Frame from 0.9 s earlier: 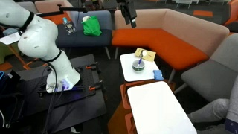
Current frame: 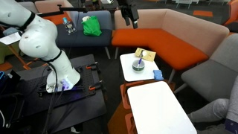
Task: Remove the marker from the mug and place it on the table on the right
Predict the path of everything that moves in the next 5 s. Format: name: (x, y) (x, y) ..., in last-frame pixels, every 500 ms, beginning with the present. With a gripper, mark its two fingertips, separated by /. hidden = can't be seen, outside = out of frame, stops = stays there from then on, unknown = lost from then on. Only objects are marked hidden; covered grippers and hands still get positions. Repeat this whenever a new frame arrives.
purple-capped marker: (139, 64) (139, 64) (139, 64) (139, 64) (139, 64) (139, 64) (139, 64) (139, 64) (139, 64) (138, 63) (137, 57)
gripper: (136, 28)/(129, 25) (138, 39)/(129, 36) (142, 51)/(133, 47) (142, 51)/(133, 48) (138, 54)/(131, 51) (136, 58)/(132, 57) (139, 61)/(135, 60) (141, 64)/(136, 61) (141, 65)/(137, 63) (140, 63)/(139, 62) (137, 54)/(136, 53)

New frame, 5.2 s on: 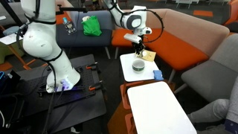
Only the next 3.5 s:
purple-capped marker: (137, 54) (146, 73) (149, 79) (151, 85) (157, 94) (159, 97) (160, 101) (161, 109)
gripper: (139, 54)/(138, 53) (149, 72)/(148, 71) (153, 82)/(152, 80) (152, 84)/(151, 82) (161, 95)/(160, 93) (157, 98)/(157, 97) (160, 100)/(160, 98) (167, 100)/(165, 94)

